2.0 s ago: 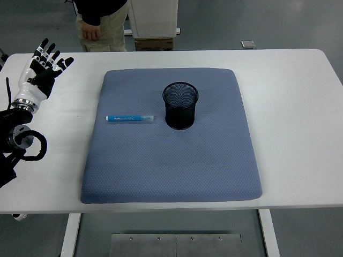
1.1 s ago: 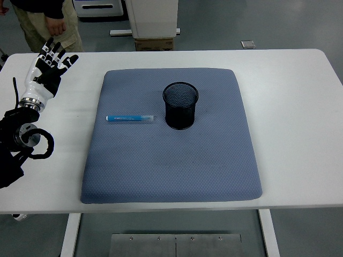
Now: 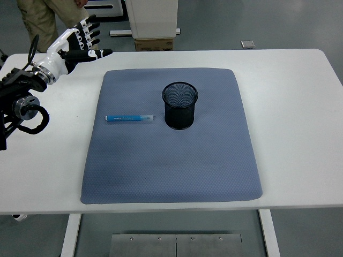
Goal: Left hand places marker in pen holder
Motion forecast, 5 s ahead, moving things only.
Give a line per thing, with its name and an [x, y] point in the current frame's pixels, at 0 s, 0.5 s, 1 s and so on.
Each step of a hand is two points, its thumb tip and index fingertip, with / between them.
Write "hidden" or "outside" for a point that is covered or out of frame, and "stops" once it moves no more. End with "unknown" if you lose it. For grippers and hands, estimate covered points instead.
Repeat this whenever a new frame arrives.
black and white robot hand: [112, 51]/[96, 16] [133, 92]/[131, 55] [129, 101]/[134, 63] [124, 123]/[140, 88] [122, 121]/[143, 86] [117, 117]/[139, 84] [117, 116]/[141, 84] [116, 127]/[141, 97] [122, 137]/[148, 107] [126, 139]/[152, 111] [128, 136]/[151, 117]

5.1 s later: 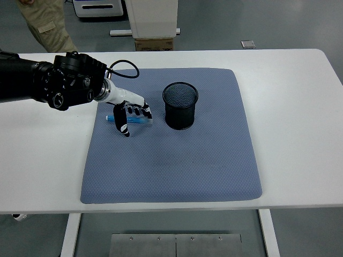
blue marker: [129, 119] [129, 120] [129, 122] [129, 122] [129, 122] [129, 122] [129, 122] [129, 123] [128, 123] [129, 119] [130, 109]
black and white robot hand: [129, 136]/[151, 118] [131, 132]/[149, 121] [134, 131]/[149, 123] [136, 129]/[149, 122] [136, 128]/[148, 122] [137, 127]/[148, 123] [137, 127]/[147, 124] [137, 128]/[147, 125] [137, 128]/[146, 126] [136, 125]/[145, 124] [138, 116]/[146, 114]

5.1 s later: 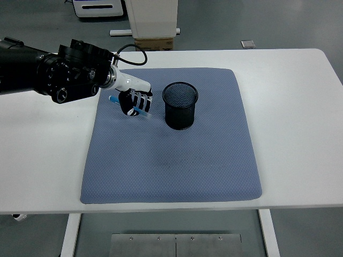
blue marker: [130, 107] [139, 89] [159, 77] [184, 80] [199, 86] [199, 87] [191, 94] [183, 105] stops
black and white robot hand: [138, 114]/[147, 112] [147, 95]/[156, 93] [168, 82]/[177, 79] [193, 83]/[202, 79] [208, 85]/[215, 78] [208, 81]/[218, 70] [188, 74]/[195, 50] [156, 65]/[156, 23] [98, 41]/[77, 11] [81, 54]/[58, 33] [74, 58]/[56, 45]

